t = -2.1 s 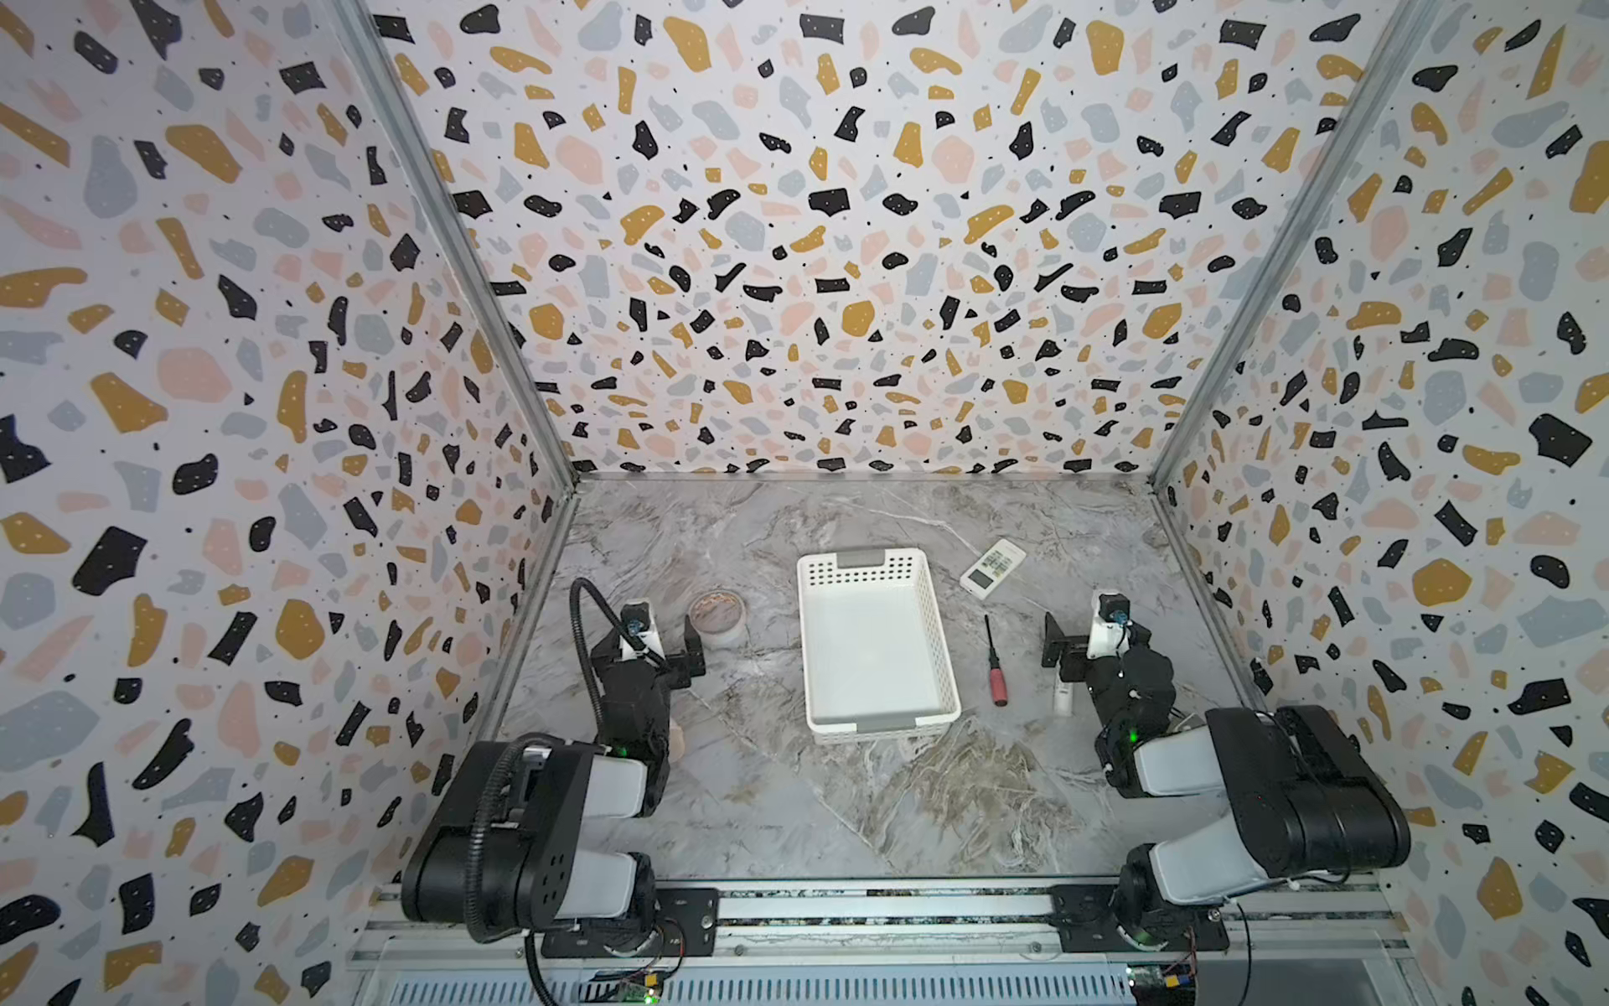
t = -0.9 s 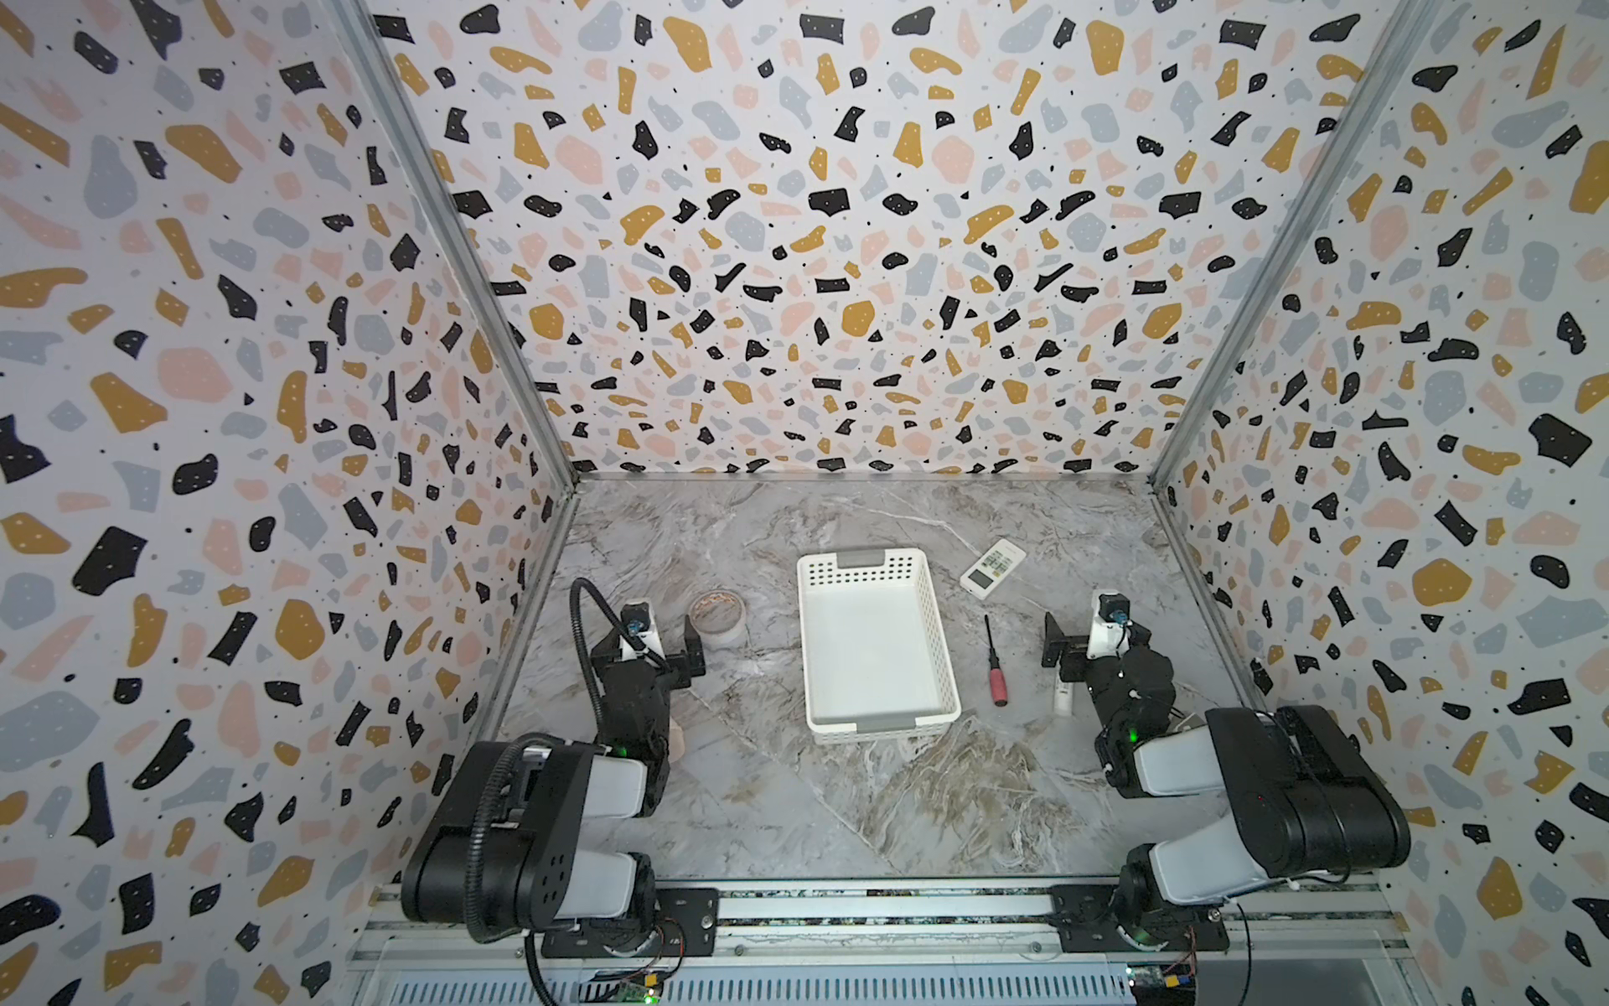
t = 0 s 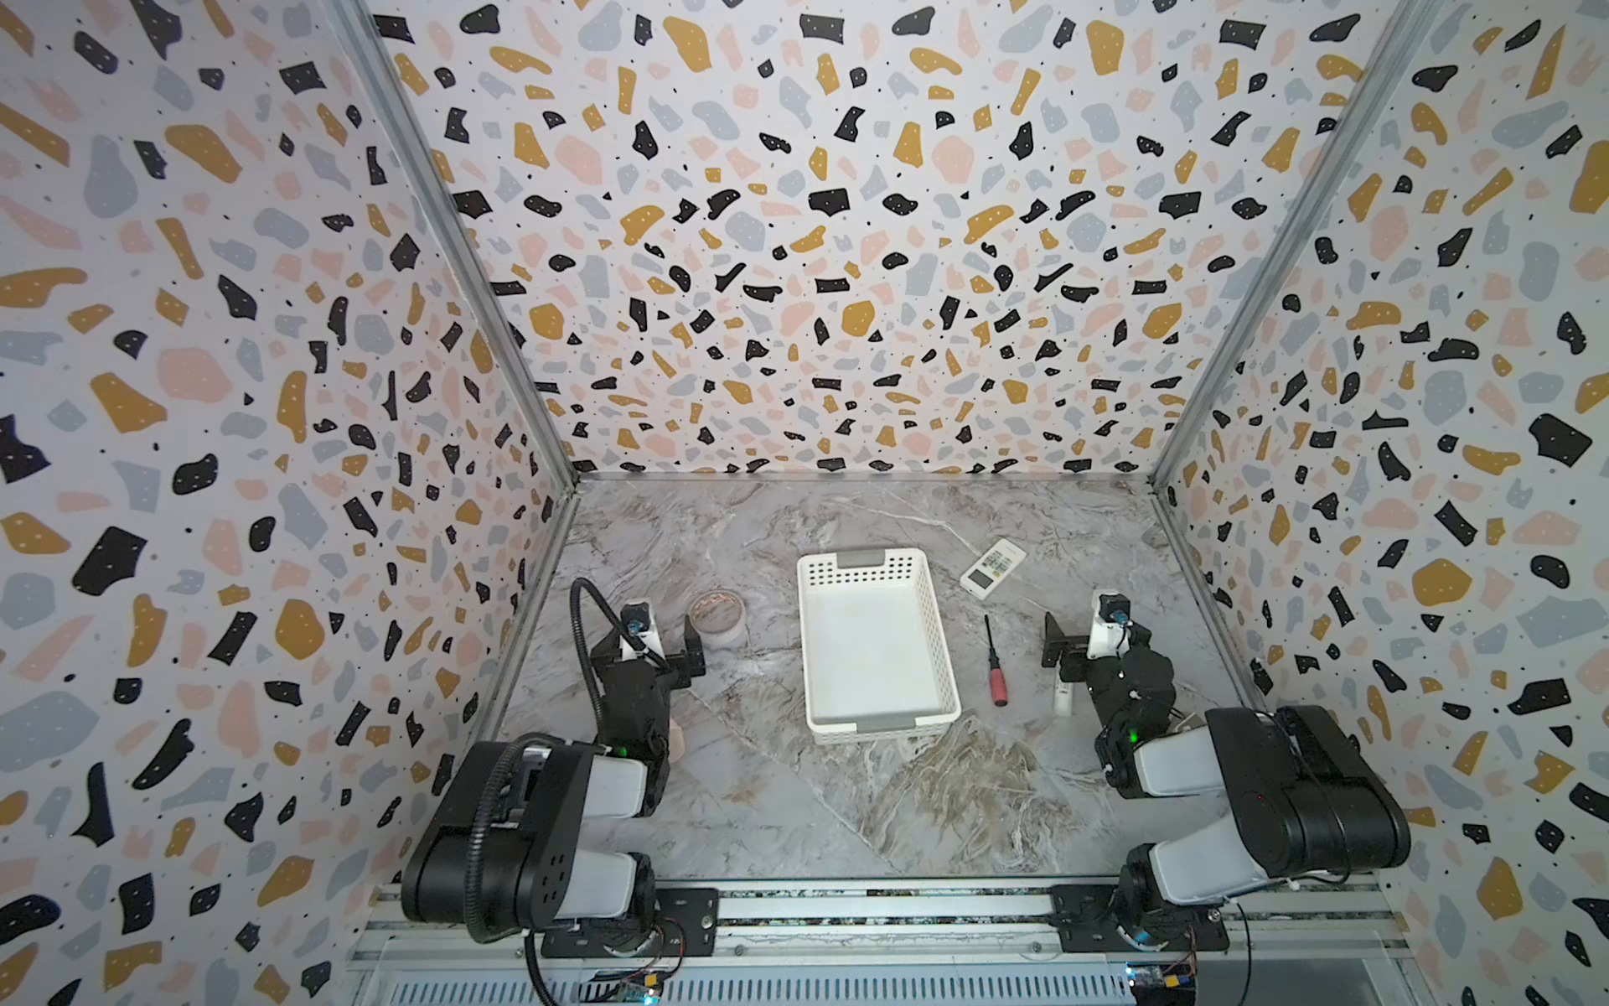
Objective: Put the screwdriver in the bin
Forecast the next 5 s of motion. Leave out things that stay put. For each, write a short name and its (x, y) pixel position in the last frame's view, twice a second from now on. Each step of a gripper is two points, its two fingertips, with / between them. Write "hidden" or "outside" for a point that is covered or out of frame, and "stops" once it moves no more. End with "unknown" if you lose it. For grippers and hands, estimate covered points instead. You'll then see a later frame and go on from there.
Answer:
red-handled screwdriver: (996, 664) (996, 664) (996, 664) (996, 664) (996, 664) (996, 664) (996, 664) (996, 658) (994, 636) (991, 604) (903, 612)
left gripper: (618, 621)/(686, 614) (602, 526)/(676, 516) (635, 475)/(698, 468) (669, 523)/(721, 518) (669, 523)/(721, 518) (654, 521)/(709, 513) stops
right gripper: (1048, 611)/(1116, 614) (1065, 574)/(1138, 579) (1022, 591)/(1084, 596) (988, 656)/(1038, 656) (981, 682)/(1021, 679) (983, 684)/(1016, 682) (987, 684)/(1011, 682) (989, 678)/(1009, 676) (989, 658)/(1009, 655) (986, 629)/(1006, 626) (900, 638)/(920, 633)

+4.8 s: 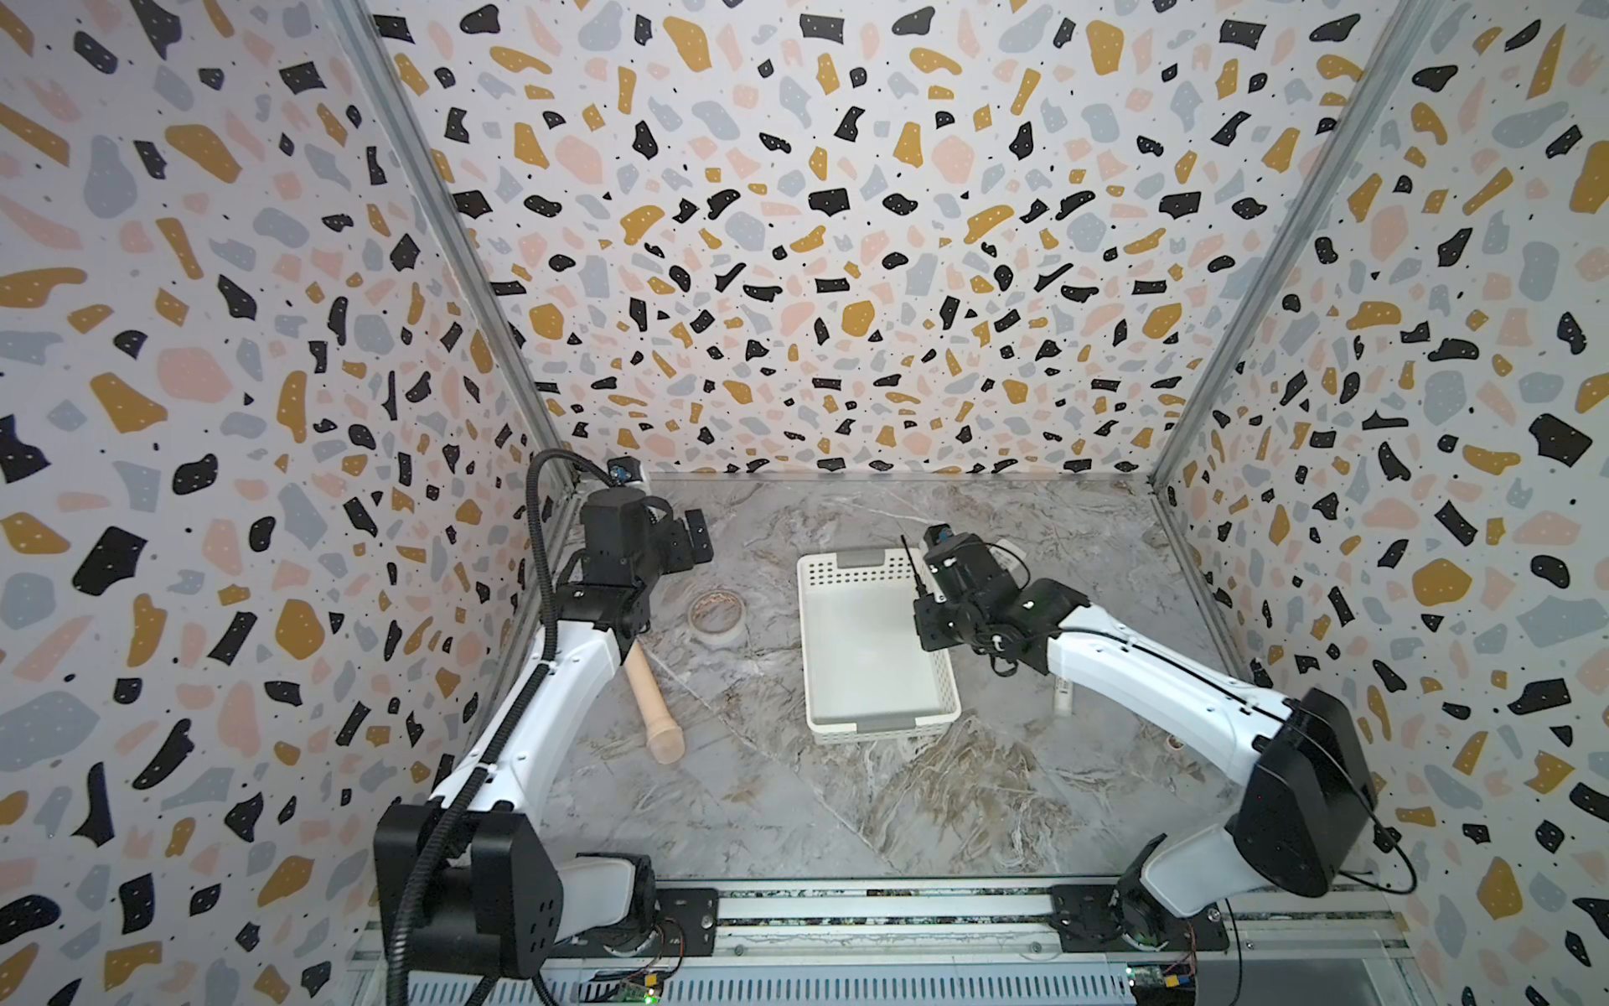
red-handled screwdriver: (923, 594) (872, 641) stops
left gripper: (646, 521)/(701, 513) (646, 521)/(701, 513) (646, 523)/(704, 518) (643, 523)/(701, 518) (638, 525)/(697, 520) (636, 534)/(700, 529) (624, 536)/(693, 529) (607, 579)/(679, 568) (600, 606)/(671, 594) (605, 620)/(675, 607) (611, 624)/(679, 615)
right gripper: (920, 621)/(940, 616) (870, 664)/(890, 659) (867, 677)/(888, 672) (871, 644)/(903, 637) (918, 582)/(965, 579) (993, 579)/(1049, 581) (1030, 577)/(1092, 582) (1037, 603)/(1102, 606) (1038, 621)/(1105, 624) (1044, 615)/(1113, 617) (1045, 612)/(1115, 614)

